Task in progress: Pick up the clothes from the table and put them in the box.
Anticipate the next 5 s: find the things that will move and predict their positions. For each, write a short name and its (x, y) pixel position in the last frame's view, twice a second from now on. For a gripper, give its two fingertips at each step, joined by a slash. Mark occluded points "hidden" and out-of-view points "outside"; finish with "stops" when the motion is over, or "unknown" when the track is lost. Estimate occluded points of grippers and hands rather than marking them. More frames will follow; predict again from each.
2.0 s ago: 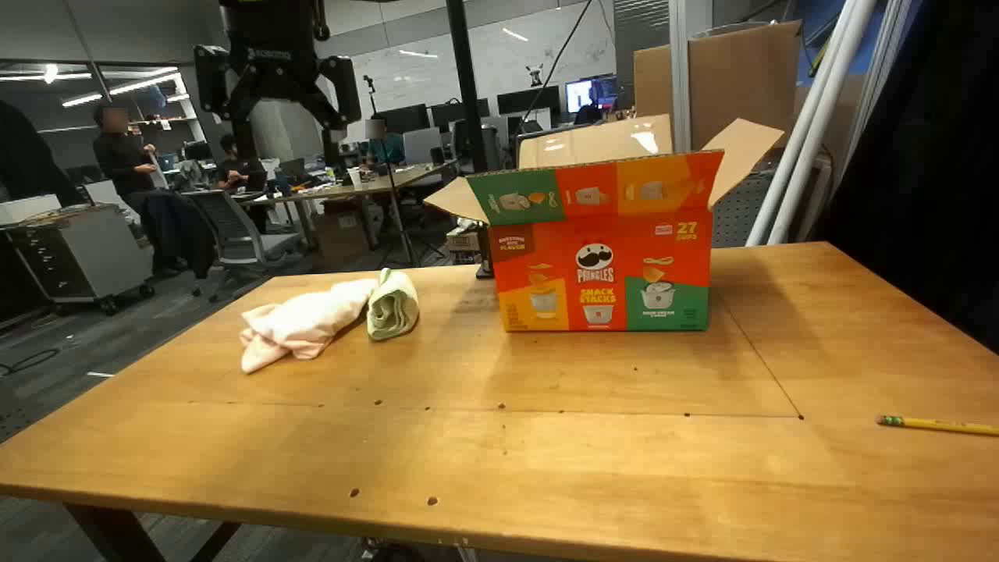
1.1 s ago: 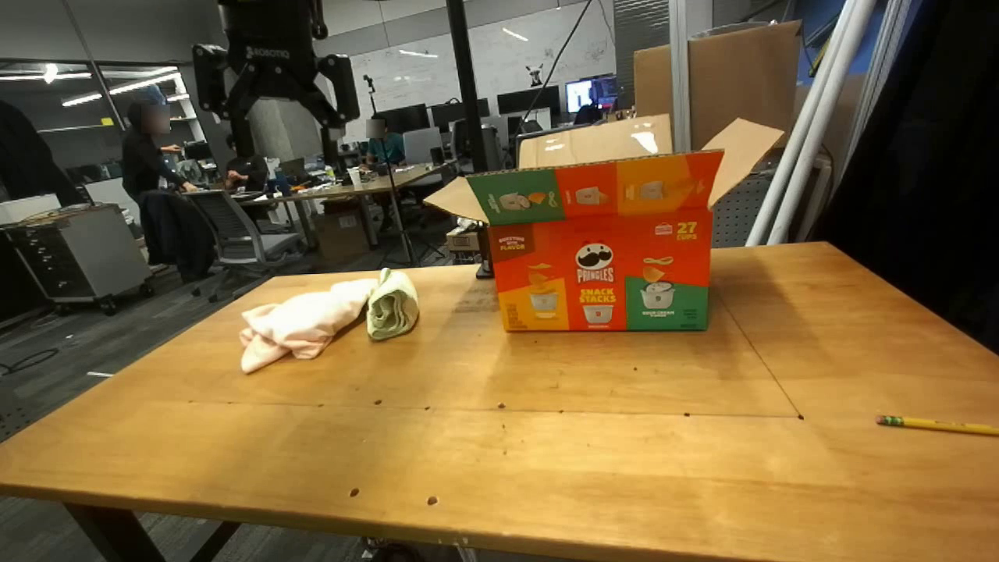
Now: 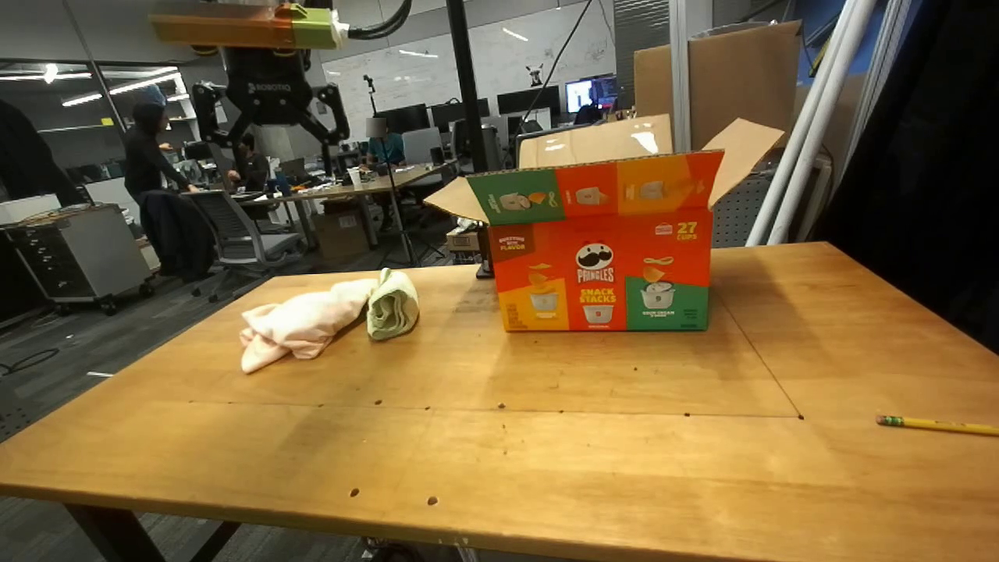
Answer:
gripper: (329, 176)/(252, 180) (300, 203)/(226, 208) (280, 203)/(210, 211) (273, 201)/(206, 211) (258, 250)/(194, 261) (279, 271)/(220, 285) (306, 277)/(251, 292) (325, 296)/(272, 316) (330, 306)/(277, 328) (333, 327)/(279, 348) (322, 339)/(291, 351)

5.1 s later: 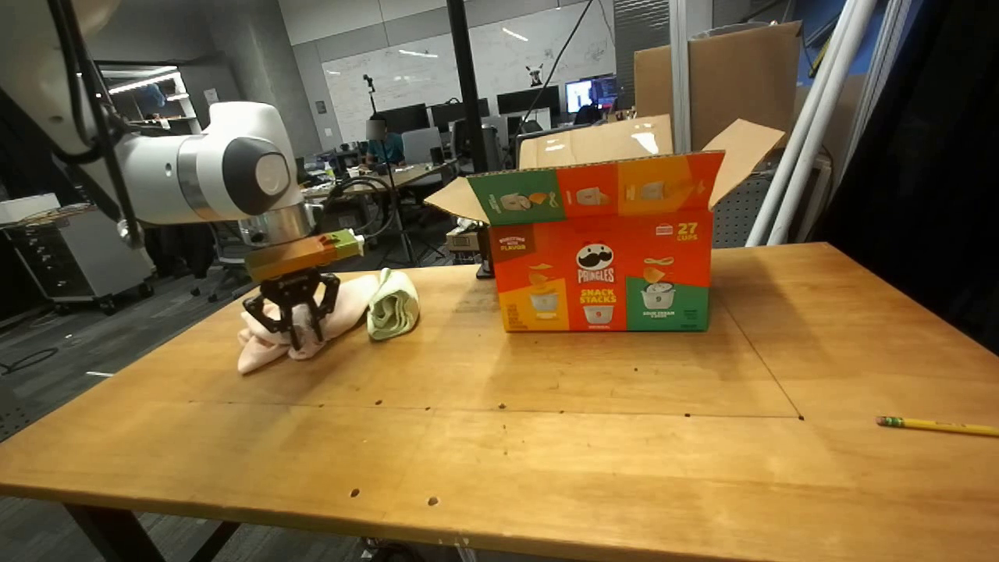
pink cloth: (304, 322) (311, 310) (317, 298) (341, 260) (340, 191) (367, 150) (406, 121) (450, 99) (503, 92) (539, 87) hidden
gripper: (318, 340)/(296, 349) (313, 326)/(308, 327) (326, 259)/(321, 261) (347, 202)/(343, 203) (338, 134)/(333, 135) (342, 80)/(337, 82) (411, 54)/(406, 55) (459, 28)/(455, 30) (511, 7)/(507, 10) (546, 23)/(541, 25) (546, 81)/(537, 84)

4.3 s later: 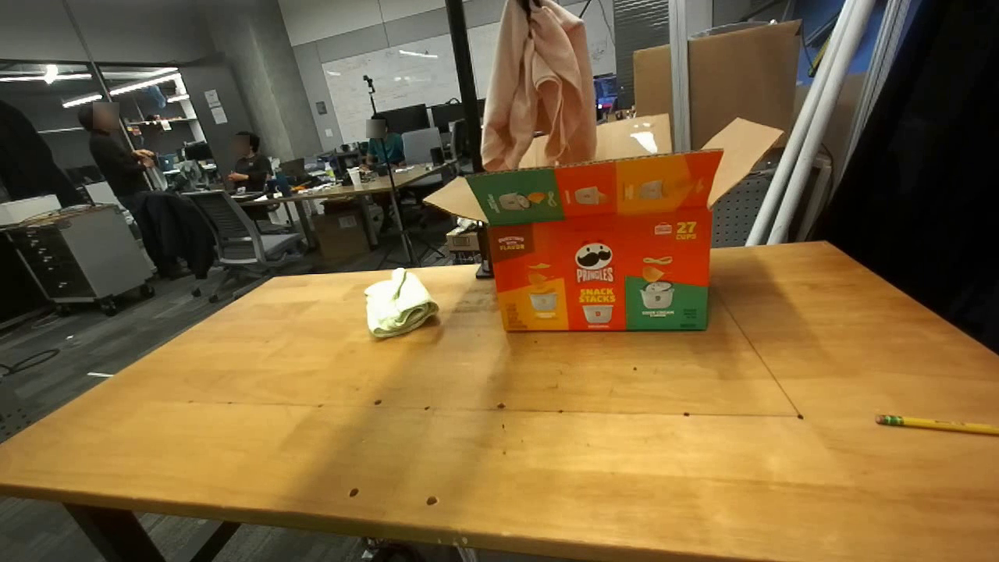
gripper: (540, 10)/(536, 12) (545, 65)/(540, 66) (553, 86)/(527, 94) (552, 85)/(526, 93) (542, 94)/(496, 108) (478, 118)/(424, 136) (447, 141)/(392, 160) (421, 180)/(365, 199) (376, 190)/(320, 212) (382, 205)/(327, 229) (376, 226)/(320, 250)

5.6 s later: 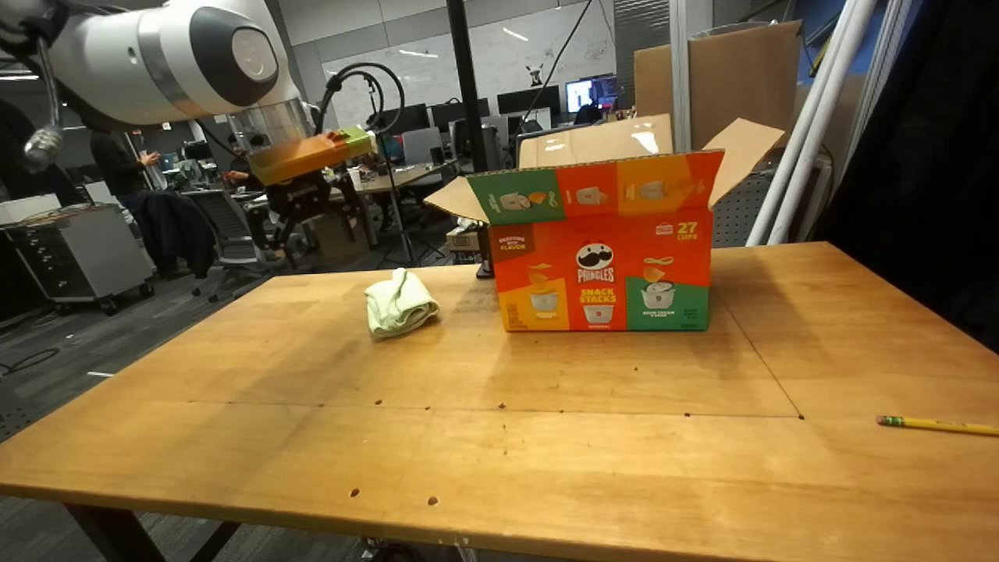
light green cloth: (400, 304) (400, 304) (400, 304) (400, 304) (401, 306) (404, 309) (406, 303) (417, 263) (439, 192) (453, 158) (473, 129)
gripper: (350, 244)/(297, 268) (362, 249)/(314, 272) (392, 265)/(347, 286) (406, 281)/(362, 302) (416, 295)/(372, 316) (416, 311)/(393, 322) (413, 305)/(409, 308) (421, 251)/(417, 253) (443, 171)/(439, 173) (469, 129)/(465, 132) (477, 102)/(473, 105)

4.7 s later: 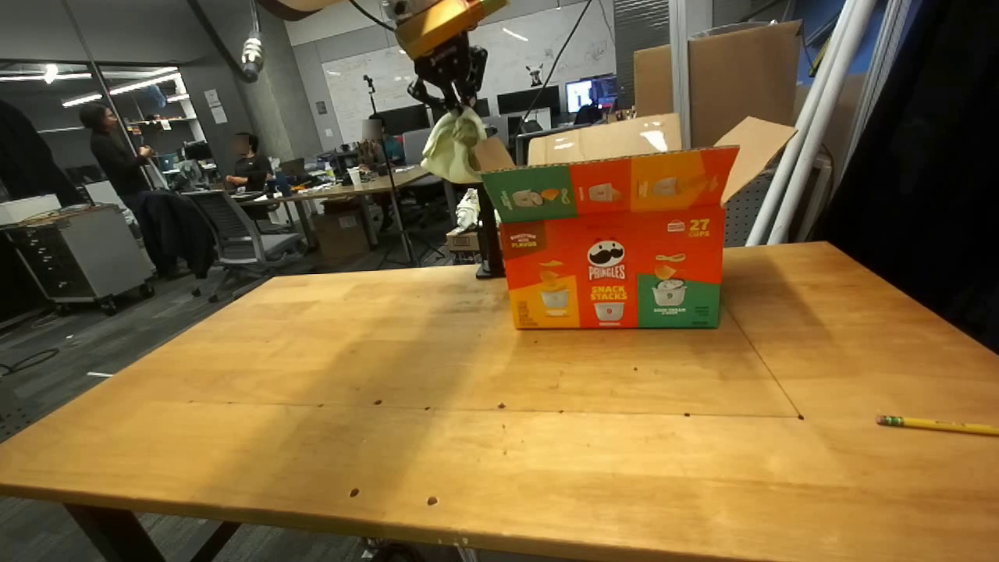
light green cloth: (457, 148) (480, 119) (503, 89) (549, 70) (585, 85) (591, 124) (599, 166) hidden hidden hidden hidden
gripper: (473, 123)/(469, 126) (479, 84)/(474, 87) (496, 42)/(491, 45) (564, 36)/(559, 40) (597, 43)/(592, 47) (597, 93)/(591, 97) (608, 134)/(603, 137) (600, 170)/(595, 172) (600, 176)/(579, 186) stops

